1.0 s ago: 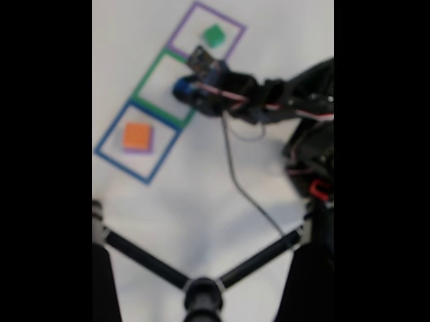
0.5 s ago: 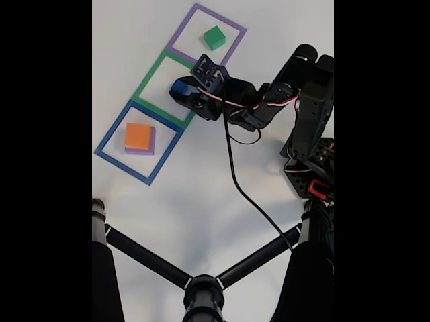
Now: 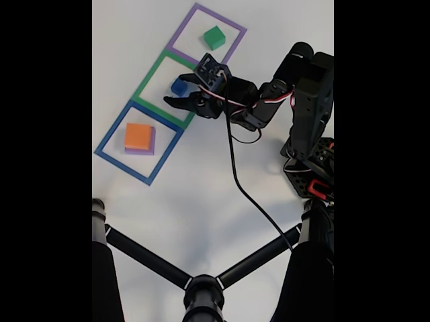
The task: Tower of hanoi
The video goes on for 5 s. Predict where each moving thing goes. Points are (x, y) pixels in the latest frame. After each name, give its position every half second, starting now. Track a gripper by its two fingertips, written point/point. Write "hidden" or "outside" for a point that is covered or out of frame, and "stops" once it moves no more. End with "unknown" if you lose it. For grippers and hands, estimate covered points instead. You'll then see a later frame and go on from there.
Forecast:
black robot gripper: (164, 99)/(179, 76) (174, 80)/(186, 62) (216, 43)/(222, 38) (240, 28)/(253, 22) (221, 44)/(253, 28) (211, 50)/(247, 30) (205, 53)/(238, 33) (197, 51)/(227, 32) (198, 48)/(222, 32) (203, 45)/(221, 33) (199, 40)/(216, 28)

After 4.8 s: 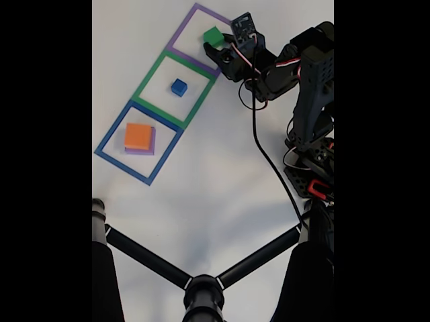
green cube: (214, 38) (200, 24) (208, 38) (215, 73) (189, 97) (157, 117) (137, 130) stops
black robot gripper: (204, 44)/(221, 34) (190, 33)/(208, 20) (198, 52)/(218, 30) (207, 90)/(224, 61) (183, 113)/(196, 85) (152, 131)/(160, 106) (133, 142)/(138, 120) (133, 143)/(138, 120) (129, 138)/(135, 115) (121, 125)/(128, 99) (185, 82)/(190, 70)

